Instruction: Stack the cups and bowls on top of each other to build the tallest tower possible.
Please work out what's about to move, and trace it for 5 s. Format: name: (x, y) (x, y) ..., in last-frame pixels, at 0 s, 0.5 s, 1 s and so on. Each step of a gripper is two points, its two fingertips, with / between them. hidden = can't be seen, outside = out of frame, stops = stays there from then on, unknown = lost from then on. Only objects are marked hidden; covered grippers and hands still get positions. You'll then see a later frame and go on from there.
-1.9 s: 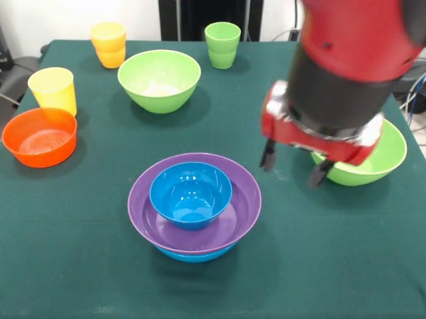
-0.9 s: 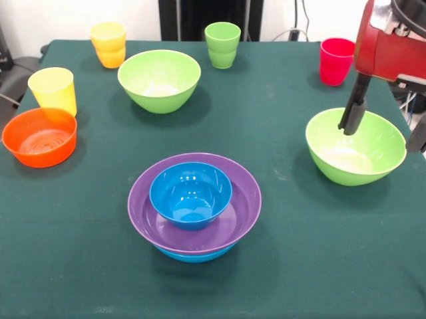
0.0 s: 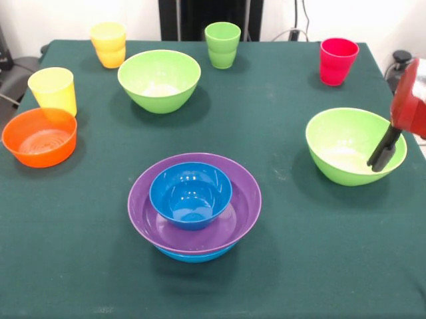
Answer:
gripper: outside/(388, 169) outside/(394, 182) outside/(402, 173) outside/(411, 153) (405, 165)/(373, 148) (350, 153)/(323, 134) (345, 142)/(318, 123) (357, 162)/(330, 142) (316, 170)/(294, 145) (251, 172)/(234, 145) (253, 193)/(241, 163)

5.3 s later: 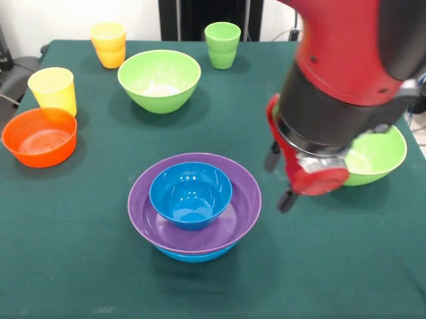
gripper: (278, 204)/(268, 174) (333, 218)/(324, 187) (356, 218)/(346, 189) (382, 215)/(369, 187) (412, 210)/(398, 182) outside/(422, 166) (413, 162)/(402, 136) (357, 154)/(351, 129) (322, 163)/(318, 140) (317, 170)/(313, 147) (316, 164)/(313, 141)

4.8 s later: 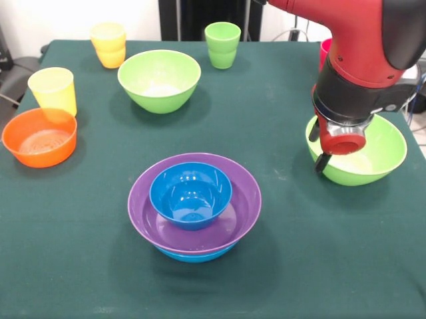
light green bowl: (356, 146) (356, 146) (356, 146) (355, 146) (349, 143) (344, 140) (337, 139) (329, 138) (325, 138) stops
gripper: (316, 166)/(312, 143) (320, 160)/(316, 138) (323, 159)/(319, 137) (325, 162)/(320, 140) (330, 173)/(324, 151) (337, 180)/(330, 159) (348, 181)/(340, 159) (355, 180)/(346, 159) stops

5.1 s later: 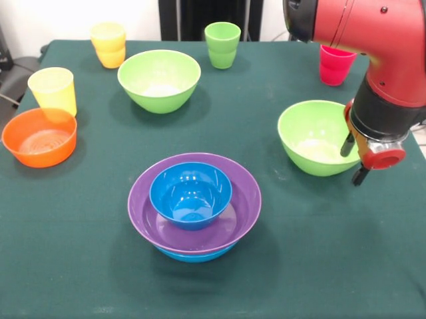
light green bowl: (325, 138) (326, 138) (328, 140) (328, 138) (320, 127) (256, 103) (200, 78) (218, 70) (197, 83) (143, 101) (141, 98)
gripper: (352, 180)/(345, 159) (350, 182)/(343, 161) (348, 172)/(348, 171) (346, 171)/(346, 171) (324, 153)/(324, 153) (243, 125)/(243, 125) (205, 99)/(205, 99) (246, 91)/(246, 91) (239, 105)/(239, 105) (192, 122)/(192, 122) (198, 116)/(198, 116)

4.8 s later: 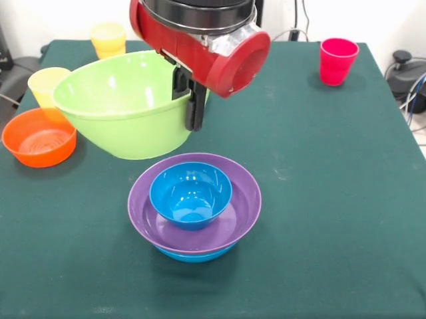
light green bowl: (133, 104) (157, 94) (207, 90) (215, 94) (216, 117) (216, 137) (207, 148) (186, 150) (158, 154) (143, 153) (131, 142)
gripper: (187, 124)/(187, 124) (222, 109)/(222, 109) (285, 101)/(285, 101) (295, 101)/(295, 101) (290, 129)/(290, 129) (282, 159)/(282, 159) (276, 165)/(276, 165) (252, 166)/(252, 166) (225, 170)/(225, 170) (212, 168)/(212, 168) (197, 156)/(197, 156)

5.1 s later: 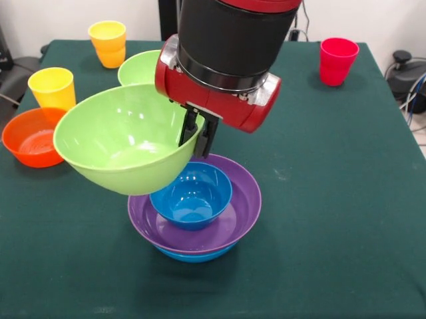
light green bowl: (129, 139) (133, 132) (161, 136) (176, 148) (177, 157) (176, 159) (175, 165) (174, 170) (178, 169) (188, 155) (193, 150)
gripper: (196, 154)/(196, 154) (199, 147)/(199, 147) (225, 151)/(225, 151) (243, 162)/(243, 162) (244, 170)/(244, 170) (243, 171)/(243, 171) (241, 175)/(241, 175) (239, 187)/(239, 187) (240, 185)/(240, 185) (252, 167)/(252, 167) (251, 163)/(251, 163)

